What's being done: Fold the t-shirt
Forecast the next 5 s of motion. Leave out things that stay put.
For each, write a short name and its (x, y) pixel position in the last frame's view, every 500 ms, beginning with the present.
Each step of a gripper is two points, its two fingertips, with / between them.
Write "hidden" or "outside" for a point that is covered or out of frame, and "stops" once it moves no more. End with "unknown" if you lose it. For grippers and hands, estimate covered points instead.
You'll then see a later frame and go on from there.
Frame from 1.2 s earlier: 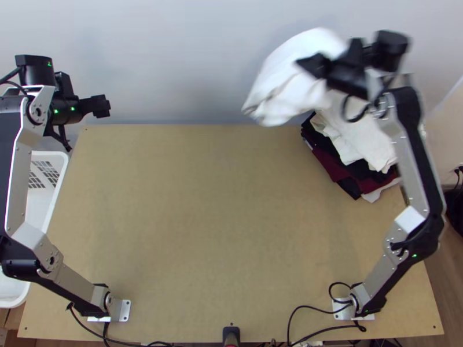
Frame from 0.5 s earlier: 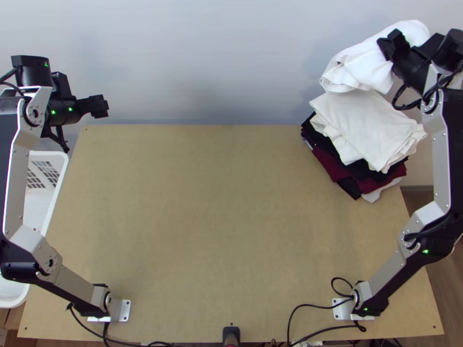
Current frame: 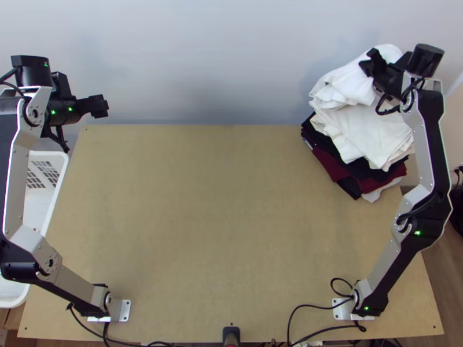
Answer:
folded white t-shirt: (360, 78) (367, 91) (374, 105) (377, 110) (379, 111) (382, 114) (379, 114) (378, 114) stops
robot's left gripper: (93, 107)/(93, 107) (93, 107)/(93, 107) (93, 107)/(93, 107) (93, 107)/(93, 107) (91, 106)/(91, 106) (90, 106)/(90, 106) (83, 105)/(83, 105) (73, 99)/(73, 99) outside outside (55, 209)/(55, 209)
robot's right gripper: (363, 61)/(363, 61) (386, 87)/(386, 87) (426, 113)/(426, 113) (447, 54)/(447, 54) (395, 106)/(395, 106) (412, 91)/(412, 91) (396, 68)/(396, 68) (397, 57)/(397, 57) outside outside (419, 198)/(419, 198)

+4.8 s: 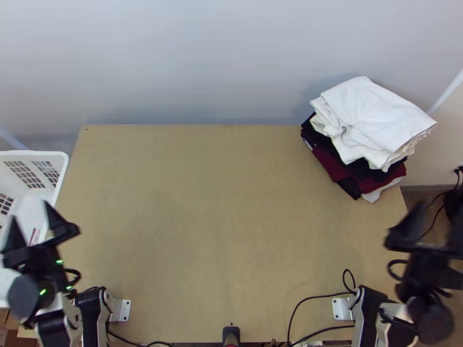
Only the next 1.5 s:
robot's left gripper: (31, 204)/(31, 204) (70, 212)/(70, 212) stops
robot's right gripper: (449, 199)/(449, 199) (379, 204)/(379, 204) (375, 208)/(375, 208) (375, 208)/(375, 208)

